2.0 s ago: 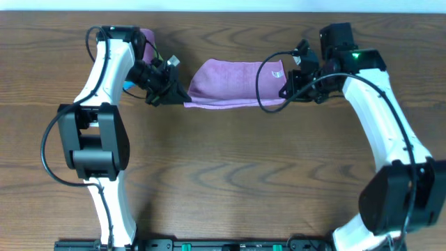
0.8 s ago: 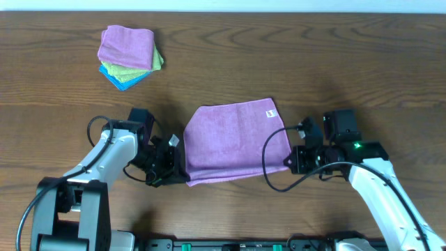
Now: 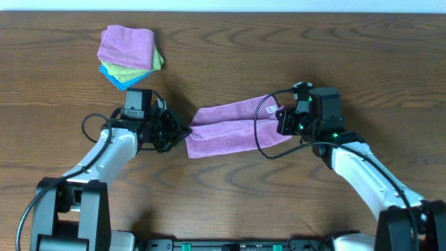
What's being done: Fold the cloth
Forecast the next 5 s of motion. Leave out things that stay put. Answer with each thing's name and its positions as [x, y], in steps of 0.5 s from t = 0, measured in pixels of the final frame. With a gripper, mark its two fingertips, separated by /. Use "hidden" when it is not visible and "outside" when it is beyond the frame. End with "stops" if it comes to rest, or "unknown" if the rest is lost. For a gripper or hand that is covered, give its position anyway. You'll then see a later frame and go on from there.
purple cloth: [237, 128] [236, 124] [236, 123] [236, 123] [236, 123] [236, 123] [236, 123] [236, 123] [235, 121] [229, 121] [219, 122]
robot's left gripper: [190, 131]/[191, 131] [184, 118]/[184, 118] [179, 114]/[180, 113] [175, 117]/[176, 116] [176, 110]/[178, 108] [197, 113]/[198, 112] [198, 124]/[199, 124] stops
robot's right gripper: [277, 113]/[277, 113] [274, 98]/[274, 98] [272, 96]/[272, 96] [272, 100]/[277, 100] [262, 101]/[289, 103] [272, 107]/[297, 119] [270, 126]/[289, 141] [266, 117]/[283, 132] [268, 117]/[268, 117] [263, 102]/[263, 102] [230, 111]/[230, 111]

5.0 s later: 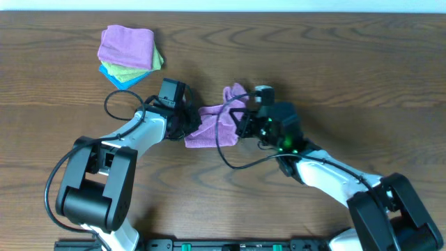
purple cloth: [219, 122] [212, 122] [206, 124] [201, 126] [196, 128] stops
robot's left gripper: [198, 125]/[198, 125] [198, 125]/[198, 125] [190, 126]/[191, 125] [174, 113]/[174, 113] [164, 117]/[164, 117] [142, 112]/[142, 111] [137, 109]/[138, 108] [122, 110]/[147, 92] [139, 117]/[162, 101] [158, 139]/[177, 123] [168, 155]/[183, 137]
robot's right gripper: [230, 111]/[230, 111] [214, 114]/[214, 114] [208, 119]/[208, 119] [203, 123]/[203, 123] [187, 128]/[187, 128] [179, 131]/[187, 128] [161, 155]/[172, 148] [173, 128]/[198, 116] [256, 135]/[289, 128] [286, 180]/[317, 176] [289, 179]/[320, 178]

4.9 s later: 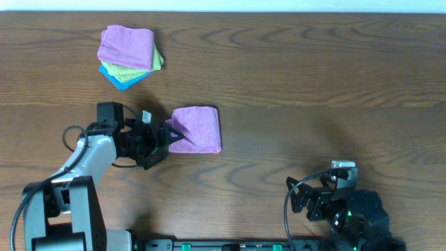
purple cloth: [194, 130] [195, 130] [196, 130] [195, 126] [195, 96] [172, 30] [146, 14] [138, 26] [133, 32] [129, 36] [128, 38]
robot's left gripper: [167, 154]/[183, 136] [178, 153]/[191, 134] [182, 148]/[195, 135] [181, 140]/[184, 138] [187, 93]/[187, 93] [164, 24]/[165, 24] [132, 7]/[132, 7] [134, 26]/[135, 26] [121, 40]/[122, 39] [117, 43]/[118, 43] [111, 48]/[118, 45]

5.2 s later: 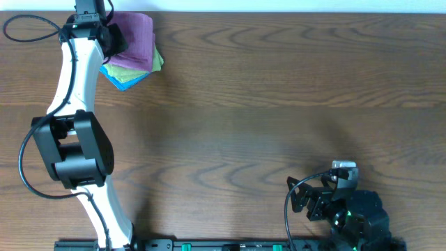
robot's left gripper: [107, 49]/[116, 45] [100, 51]/[114, 46] [92, 53]/[114, 45] [83, 54]/[111, 45] [76, 50]/[107, 40] [67, 37]/[102, 24] [95, 34]/[127, 21] [123, 24]/[149, 12] [102, 46]/[137, 41] [99, 101]/[137, 101] [104, 162]/[141, 161]

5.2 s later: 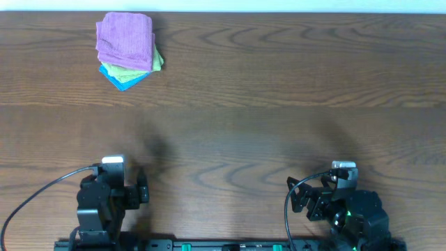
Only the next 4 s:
robot's left gripper: [105, 169]/[142, 168] [107, 176]/[142, 174] [107, 181]/[142, 178] stops
robot's right gripper: [289, 179]/[320, 178] [289, 179]/[320, 178] [289, 179]/[320, 178] [289, 179]/[320, 178] [296, 170]/[328, 171] [306, 165]/[341, 164] [310, 168]/[345, 168] stops

